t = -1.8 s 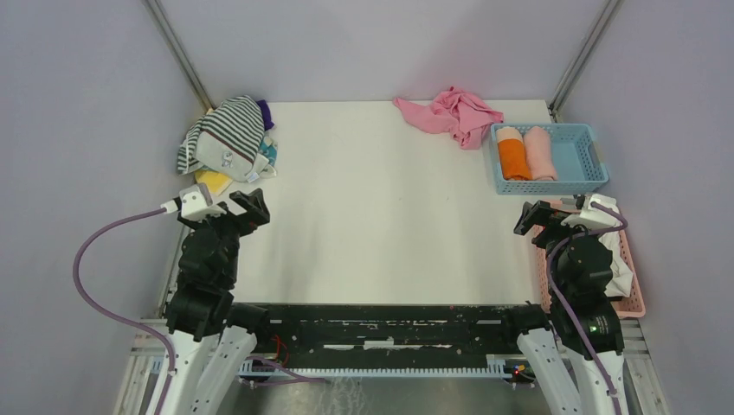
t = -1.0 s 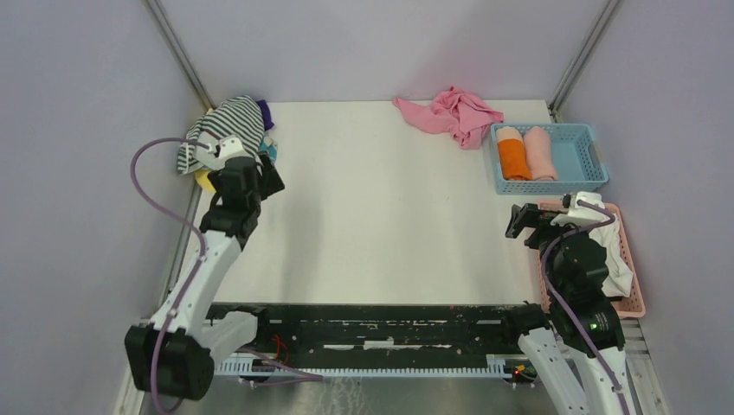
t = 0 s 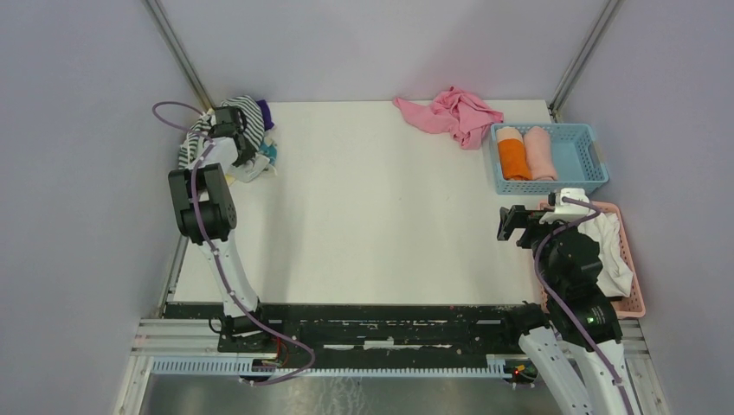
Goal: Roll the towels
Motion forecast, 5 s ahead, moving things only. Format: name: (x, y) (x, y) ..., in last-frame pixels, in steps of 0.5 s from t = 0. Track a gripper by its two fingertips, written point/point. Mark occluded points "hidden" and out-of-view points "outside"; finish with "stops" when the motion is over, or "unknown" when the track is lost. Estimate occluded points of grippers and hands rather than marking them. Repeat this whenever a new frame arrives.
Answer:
green and white striped towel: (225, 139) (230, 127) (245, 112) (317, 98) (404, 170) (420, 188) (420, 188) (405, 192) (390, 195) (386, 195) (362, 192)
robot's left gripper: (245, 160)/(249, 157) (227, 124)/(228, 123) (245, 72)/(245, 72) (341, 33)/(342, 33) (370, 141)/(389, 146) (326, 182)/(345, 176) (337, 183)/(353, 181) (341, 190)/(341, 190) (319, 187)/(319, 187) (311, 197)/(311, 197) (286, 184)/(286, 184)
robot's right gripper: (503, 206)/(540, 207) (503, 207)/(541, 207) (503, 207)/(541, 207) (504, 207)/(542, 207) (495, 208)/(532, 206) (467, 213)/(499, 209) (462, 217)/(492, 212) (450, 222)/(476, 217) (394, 236)/(413, 223) (382, 236)/(394, 226) (401, 211)/(401, 211)

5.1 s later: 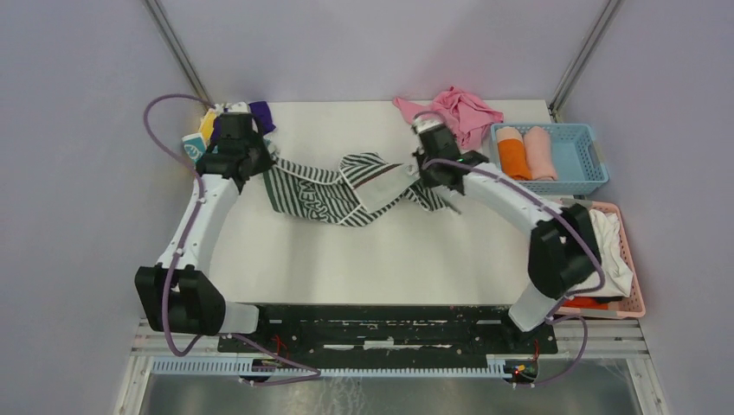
green and white striped towel: (353, 190) (361, 159) (340, 178) (356, 209) (357, 210) (357, 210) (356, 210) (352, 211) (346, 216) (346, 216) (347, 205)
robot's left gripper: (267, 161)/(267, 161) (216, 126)/(216, 126) (187, 119)/(187, 119) (245, 172)/(258, 166) (243, 224)/(261, 211) (247, 257)/(262, 243) (251, 254)/(260, 245) (239, 230)/(239, 230) (230, 225)/(230, 225) stops
robot's right gripper: (427, 178)/(427, 178) (509, 142)/(509, 142) (503, 151)/(503, 151) (485, 171)/(496, 173) (477, 195)/(493, 198) (463, 203)/(481, 206) (461, 200)/(479, 203) (467, 205)/(487, 208) (475, 237)/(493, 241) (469, 255)/(482, 258) (474, 253)/(474, 253)

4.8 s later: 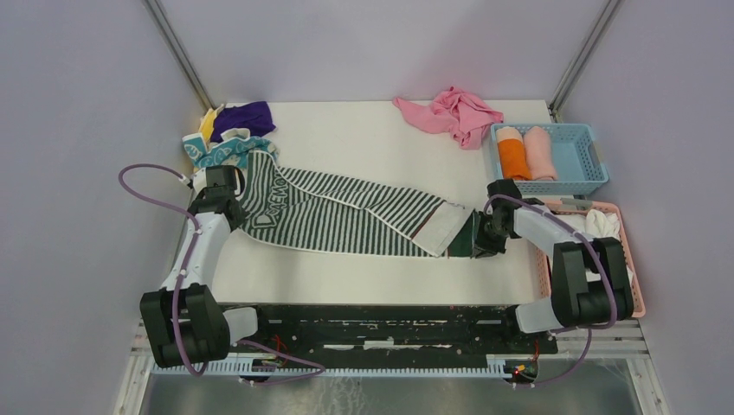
green and white striped towel: (346, 216) (349, 181) (346, 200) (357, 231) (369, 224) (370, 212) (371, 219) (372, 224) stops
robot's left gripper: (231, 224)/(231, 224) (202, 154)/(202, 154) (143, 161)/(143, 161) (197, 174)/(197, 174) (246, 184)/(246, 184) (248, 187)/(248, 187) (248, 228)/(248, 228) (254, 252)/(254, 252) (251, 249)/(251, 249) (247, 267)/(256, 254) (236, 236)/(247, 218)
robot's right gripper: (473, 255)/(473, 255) (493, 187)/(493, 187) (551, 177)/(551, 177) (529, 182)/(529, 182) (486, 169)/(486, 169) (492, 169)/(492, 169) (502, 223)/(502, 223) (500, 241)/(500, 241) (498, 241)/(498, 241) (492, 239)/(499, 242) (488, 207)/(505, 215)

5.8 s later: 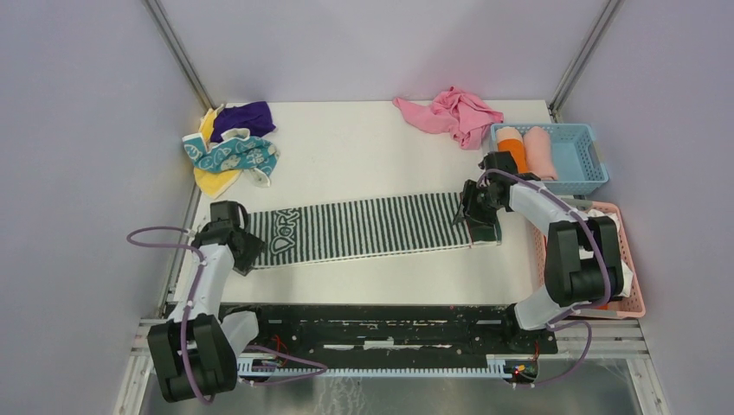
green and white striped towel: (373, 229) (372, 229) (368, 227) (362, 225) (358, 226) stops
robot's left gripper: (251, 266)/(260, 251) (255, 236)/(265, 222) (252, 241)/(260, 229) (246, 239)/(254, 227) (244, 238)/(255, 226) (283, 222)/(299, 214) (292, 232)/(308, 225) (286, 233)/(302, 225) (285, 233)/(302, 226) (331, 221)/(353, 221) (339, 248)/(355, 250)
robot's right gripper: (454, 221)/(468, 226) (452, 205)/(466, 209) (452, 194)/(464, 200) (455, 196)/(467, 201) (478, 217)/(491, 222) (474, 228)/(486, 233) (478, 232)/(479, 233) (488, 233)/(488, 233) (479, 260)/(484, 263) (469, 212)/(478, 216) (459, 206)/(464, 208)

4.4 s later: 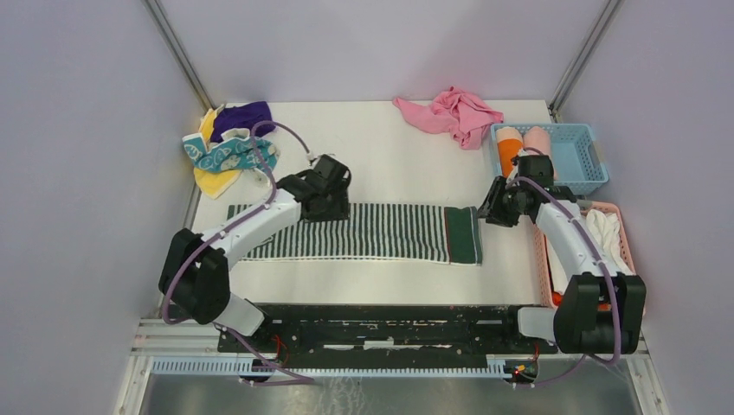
green and white striped towel: (356, 233) (357, 230) (357, 228) (357, 227) (357, 227) (357, 228) (357, 228) (357, 229) (377, 227) (417, 220) (406, 223)
robot's left gripper: (321, 217)/(343, 215) (340, 245)/(357, 247) (339, 248)/(354, 250) (345, 234)/(367, 236) (317, 232)/(338, 226) (313, 230)/(335, 222) (273, 197)/(300, 190) (257, 204)/(285, 198) (253, 204)/(281, 197) (268, 211)/(295, 205) (298, 236)/(319, 228)
robot's right gripper: (475, 215)/(484, 220) (458, 207)/(464, 210) (461, 195)/(467, 198) (450, 199)/(459, 202) (461, 237)/(472, 240) (470, 222)/(485, 227) (467, 218)/(481, 221) (466, 225)/(472, 226) (484, 217)/(484, 217) (542, 178)/(542, 178) (435, 190)/(435, 190)

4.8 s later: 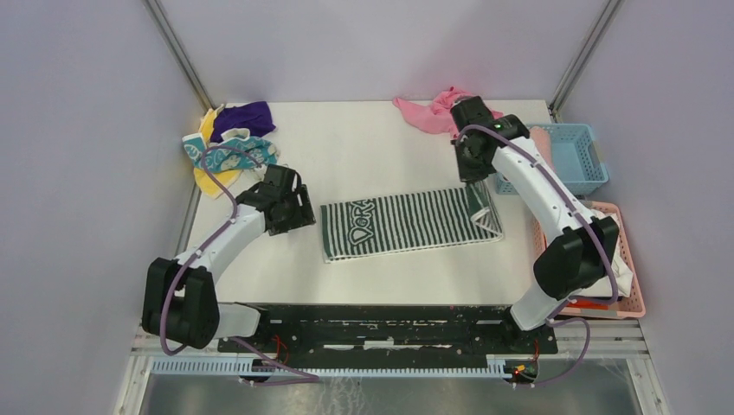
green and white striped towel: (411, 222) (396, 225) (388, 226) (384, 228) (383, 228) (384, 228) (384, 227) (388, 226) (388, 225) (383, 225) (378, 228)
robot's left gripper: (288, 229)/(312, 221) (312, 244)/(328, 237) (324, 242)/(327, 240) (325, 242)/(328, 240) (321, 243)/(326, 240) (300, 239)/(316, 232) (332, 240)/(340, 238) (310, 241)/(321, 235) (337, 214)/(344, 210) (327, 214)/(336, 208) (333, 241)/(345, 235)
robot's right gripper: (469, 181)/(469, 181) (388, 205)/(388, 205) (351, 209)/(351, 209) (336, 219)/(336, 219) (328, 223)/(333, 223) (382, 200)/(393, 200) (415, 231)/(425, 233) (425, 222)/(434, 225) (418, 189)/(426, 192) (425, 196)/(433, 201) (428, 225)/(436, 230)

